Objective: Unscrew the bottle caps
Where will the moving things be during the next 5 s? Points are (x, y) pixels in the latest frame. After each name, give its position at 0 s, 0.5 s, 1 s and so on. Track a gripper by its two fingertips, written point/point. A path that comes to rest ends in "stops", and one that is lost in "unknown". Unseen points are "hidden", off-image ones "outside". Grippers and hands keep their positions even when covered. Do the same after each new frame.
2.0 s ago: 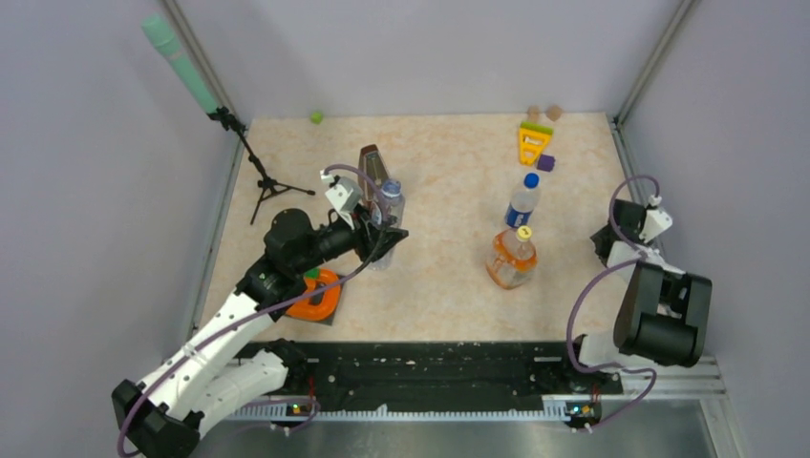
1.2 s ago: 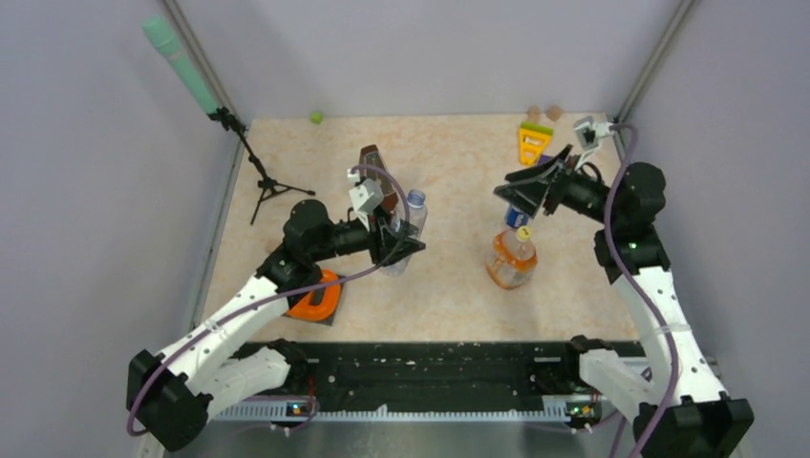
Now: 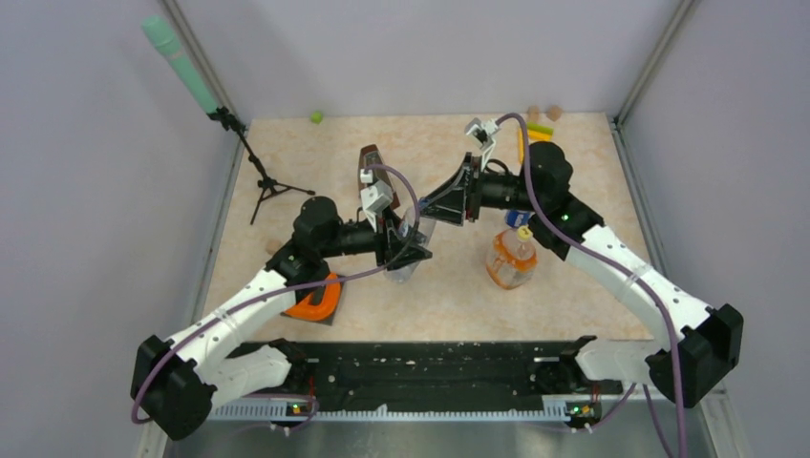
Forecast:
clear plastic bottle: (411, 240) (411, 240) (415, 235) (451, 197) (541, 148) (599, 172) (605, 188) (601, 189) (596, 184) stops
robot's left gripper: (428, 241)/(432, 253) (427, 240)/(431, 252) (415, 223)/(431, 249) (375, 208)/(403, 229) (378, 208)/(406, 227) stops
robot's right gripper: (417, 211)/(419, 203) (417, 211)/(419, 204) (420, 206)/(424, 199) (457, 177)/(465, 171) (555, 120)/(571, 119) (628, 141)/(642, 147) (626, 172)/(637, 179) (615, 164)/(625, 169) (608, 156)/(619, 161) (598, 154)/(619, 163) (595, 154)/(618, 162)

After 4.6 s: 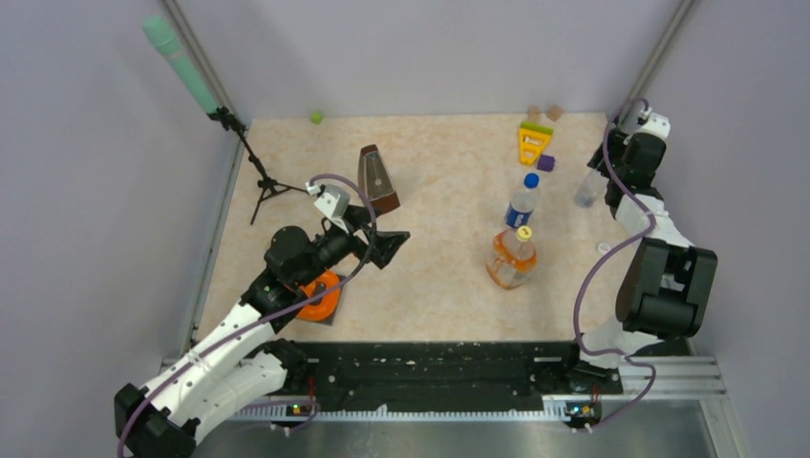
robot's right gripper: (597, 154)/(619, 163) (594, 153)/(617, 162) (591, 155)/(614, 164) (590, 156)/(613, 165) (590, 155)/(615, 164) (600, 150)/(625, 161) (567, 170)/(589, 177) (531, 213)/(550, 213) (509, 235)/(527, 233) (510, 232)/(527, 229) (505, 234)/(518, 231)

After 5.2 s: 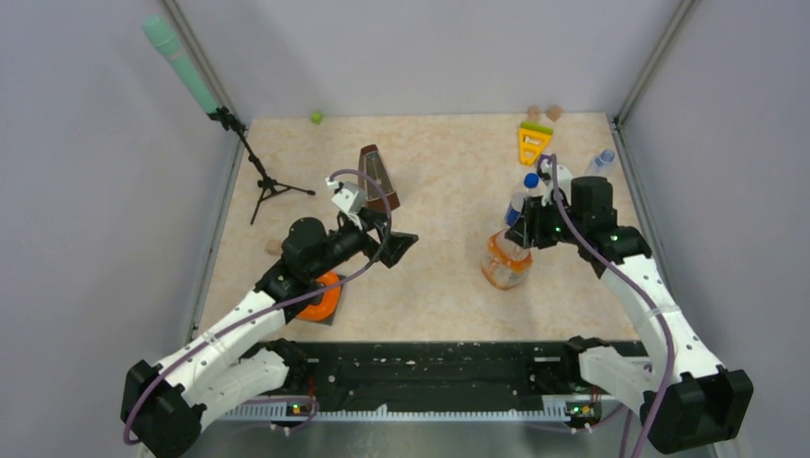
orange-labelled bottle with yellow cap: (506, 259) (483, 253) (462, 254) (449, 262) (450, 265) (457, 268) (455, 269) (454, 266) (446, 259) (439, 255) (433, 254)
robot's left gripper: (392, 216)/(417, 235) (402, 222)/(424, 243) (426, 233)/(439, 256) (438, 230)/(447, 255) (451, 247)/(453, 268) (450, 240)/(457, 264) (455, 243)/(460, 262) (454, 246)/(458, 259) (443, 241)/(451, 253) (434, 235)/(446, 246) (426, 235)/(440, 246)
robot's right gripper: (506, 234)/(518, 231) (501, 232)/(510, 230) (478, 228)/(482, 224) (469, 233)/(471, 227) (464, 229)/(466, 224) (462, 230)/(464, 224) (462, 228)/(464, 223) (461, 228)/(463, 223) (463, 221)/(471, 214) (445, 217)/(454, 213) (444, 205)/(454, 203)

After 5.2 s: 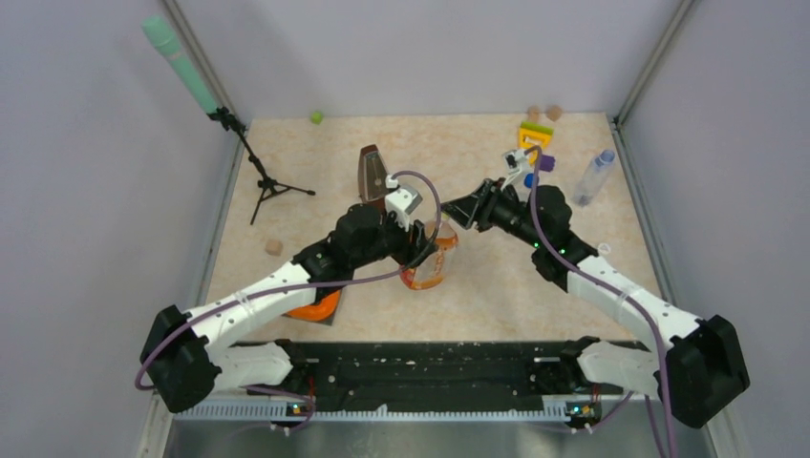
orange-labelled bottle with yellow cap: (430, 254) (426, 253) (424, 253) (424, 253) (428, 255) (445, 266) (452, 273) (448, 263) (441, 260) (431, 265) (425, 264)
robot's left gripper: (424, 236)/(437, 246) (418, 234)/(433, 244) (418, 234)/(433, 244) (418, 235)/(433, 245) (421, 236)/(433, 247) (439, 251)/(444, 264) (442, 258)/(445, 272) (433, 243)/(441, 257) (429, 243)/(441, 256) (422, 231)/(444, 250) (420, 225)/(444, 247)
robot's right gripper: (440, 205)/(449, 203) (432, 208)/(441, 207) (428, 211)/(438, 210) (430, 207)/(436, 206) (429, 210)/(434, 207) (433, 223)/(435, 216) (441, 236)/(441, 227) (437, 230)/(443, 218) (434, 224)/(439, 219) stops

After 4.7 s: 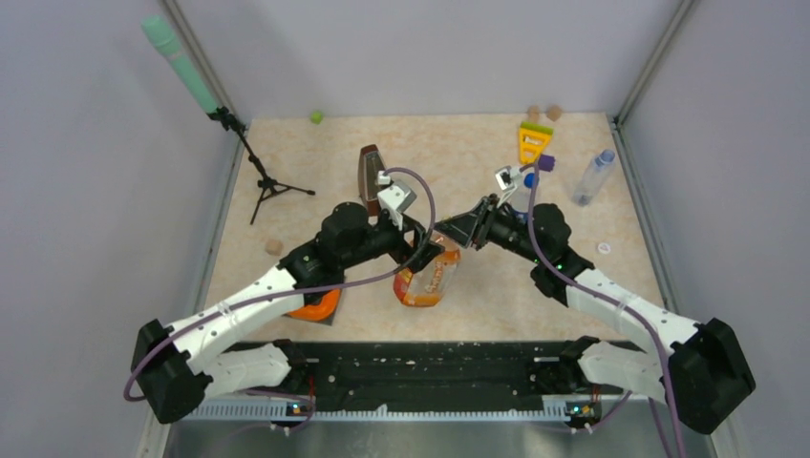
orange-labelled bottle with yellow cap: (427, 268) (424, 263) (423, 260) (420, 259) (419, 257) (422, 256) (427, 257) (429, 259) (423, 253) stops
robot's left gripper: (420, 225)/(443, 247) (425, 232)/(447, 254) (431, 238)/(442, 250) (428, 238)/(439, 251) (425, 235)/(438, 247) (428, 234)/(440, 247) (439, 242)/(446, 257) (436, 235)/(446, 249) (428, 230)/(443, 244) stops
robot's right gripper: (435, 224)/(440, 222) (435, 218)/(440, 216) (436, 218)/(441, 216) (444, 203)/(453, 201) (435, 209)/(440, 208) (434, 208)/(439, 206) (439, 217)/(441, 211) (442, 217)/(448, 208) (440, 208)/(446, 205) stops

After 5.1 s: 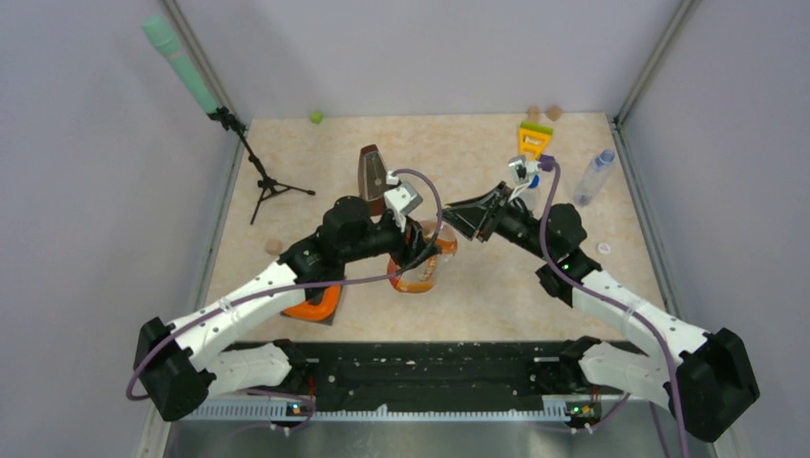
robot's left gripper: (430, 235)/(442, 250) (437, 235)/(446, 249) (433, 232)/(447, 246) (425, 229)/(442, 243) (419, 226)/(437, 239) (417, 225)/(435, 238) (422, 227)/(439, 241) (425, 227)/(442, 241) (427, 228)/(444, 242) (429, 230)/(447, 243) (435, 232)/(451, 245)

